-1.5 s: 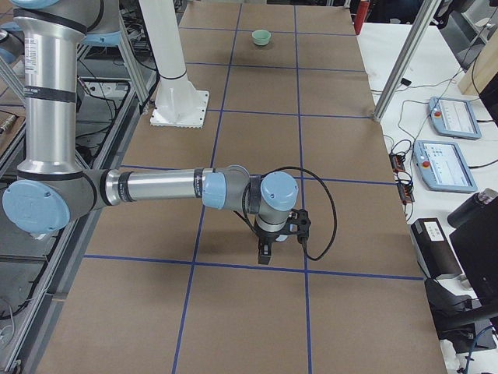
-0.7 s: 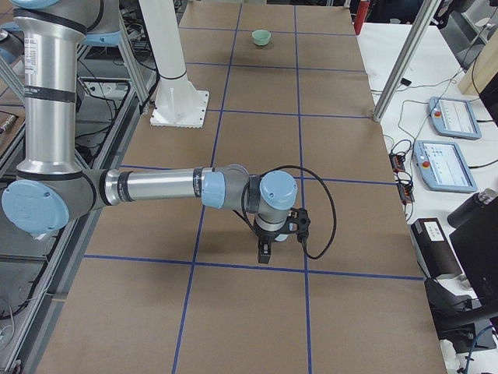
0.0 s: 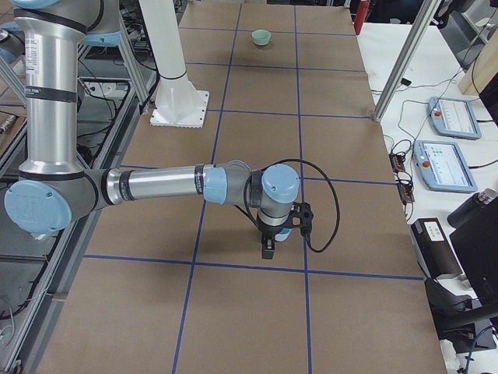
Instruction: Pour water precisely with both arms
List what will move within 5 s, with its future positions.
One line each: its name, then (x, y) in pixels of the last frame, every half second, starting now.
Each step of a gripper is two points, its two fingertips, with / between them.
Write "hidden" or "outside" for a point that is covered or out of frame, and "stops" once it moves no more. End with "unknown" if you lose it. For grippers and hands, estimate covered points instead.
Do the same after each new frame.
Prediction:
pale green bowl: (261, 37) (261, 37) (261, 37) (261, 38) (261, 38) (261, 38) (266, 41) (279, 48) (293, 55) (296, 71) (294, 91)
robot's left gripper: outside/(279, 1) outside/(280, 6) (269, 20)/(269, 25) (262, 27)/(262, 32) (261, 31)/(261, 37) (261, 36)/(261, 38) (259, 37)/(259, 37) (276, 33)/(276, 33) (290, 44)/(291, 44) (289, 78)/(289, 78) (286, 99)/(286, 99)

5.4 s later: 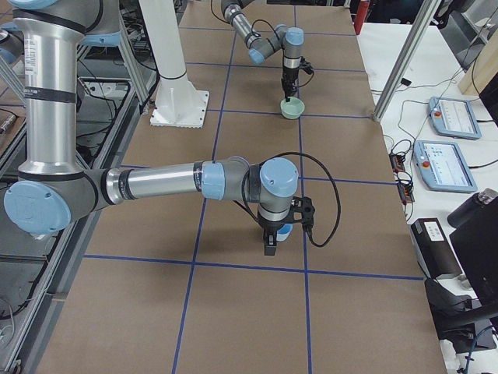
robot's left gripper: (286, 102)/(287, 103) (289, 94)/(295, 101) (297, 70)/(304, 76) (294, 61)/(302, 67) (292, 60)/(300, 66) stops
robot's right gripper: (268, 222)/(268, 250) (271, 220)/(271, 247) (289, 203)/(293, 230) (284, 210)/(283, 235) (263, 211)/(258, 233) (263, 212)/(258, 232) (273, 216)/(269, 235) (278, 222)/(274, 240) (282, 220)/(278, 239) stops

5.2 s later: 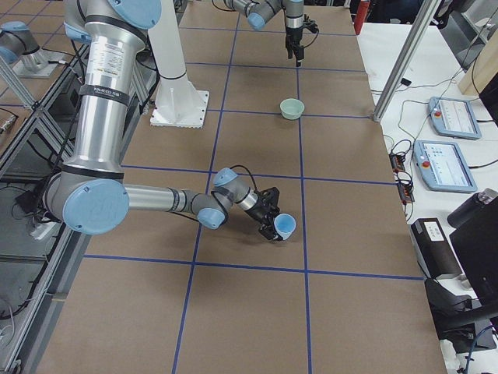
light blue cup: (284, 227) (286, 229) (291, 224) (301, 208) (311, 189) (316, 147) (313, 119) (299, 108) (293, 106) (289, 106) (286, 106)
robot's left gripper: (290, 61)/(297, 68) (290, 61)/(297, 68) (290, 61)/(297, 68) (290, 60)/(297, 67) (293, 45)/(297, 53) (298, 31)/(300, 39) (300, 24)/(301, 32) stops
robot's right gripper: (285, 224)/(282, 240) (287, 226)/(285, 241) (289, 227)/(287, 241) (296, 221)/(295, 235) (309, 185)/(311, 199) (317, 141)/(325, 151) (306, 118)/(316, 125) (292, 108)/(302, 114) (285, 101)/(294, 107) (277, 103)/(288, 107) (280, 107)/(291, 109)

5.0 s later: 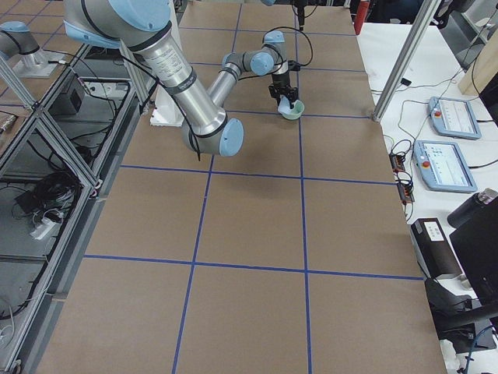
light blue cup: (286, 106) (287, 104) (288, 102) (289, 100) (289, 99) (290, 99) (292, 99) (301, 107) (305, 127) (303, 161) (300, 194)
robot's right gripper: (280, 107)/(291, 109) (282, 107)/(294, 108) (283, 106)/(296, 104) (283, 105)/(296, 101) (284, 104)/(297, 100) (284, 101)/(297, 97) (285, 102)/(297, 100) (291, 104)/(301, 108) (303, 127)/(311, 133) (301, 167)/(304, 178) (299, 194)/(300, 206)

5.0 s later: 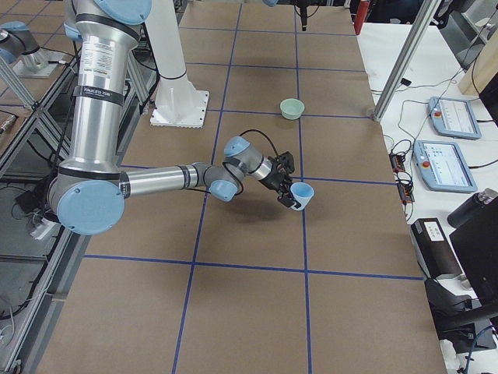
light blue cup: (300, 196) (295, 202) (290, 208) (287, 212) stops
robot's left gripper: (302, 24)/(303, 33) (302, 24)/(303, 32) (302, 24)/(303, 32) (302, 23)/(303, 32) (302, 23)/(303, 32) (302, 25)/(304, 33) (300, 42)/(303, 49) (287, 73)/(292, 81) (284, 91)/(289, 98) (285, 97)/(290, 105) (286, 102)/(289, 107)
robot's right gripper: (299, 194)/(300, 207) (291, 206)/(293, 219) (287, 208)/(289, 220) (283, 202)/(286, 218) (276, 189)/(280, 207) (284, 187)/(289, 207) (300, 187)/(308, 208) (296, 202)/(305, 224) (290, 213)/(298, 236) (288, 217)/(296, 240) (288, 218)/(296, 241)

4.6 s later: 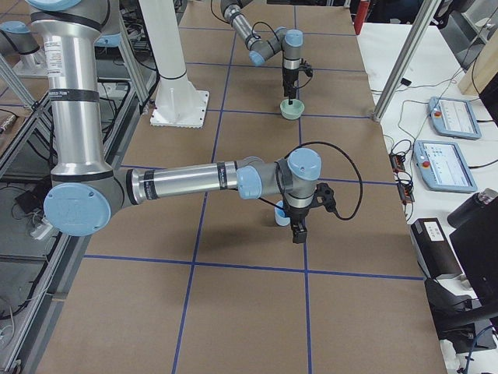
pale green bowl: (292, 108) (294, 106) (296, 105) (299, 89) (298, 67) (288, 58) (277, 50) (270, 44) stops
robot's left gripper: (286, 98)/(290, 106) (286, 103)/(289, 107) (289, 105)/(289, 105) (299, 88)/(299, 88) (293, 58)/(294, 58) (279, 43)/(279, 43) (271, 40)/(271, 40) (269, 39)/(268, 41) (274, 25)/(273, 32) (287, 10)/(285, 17) outside

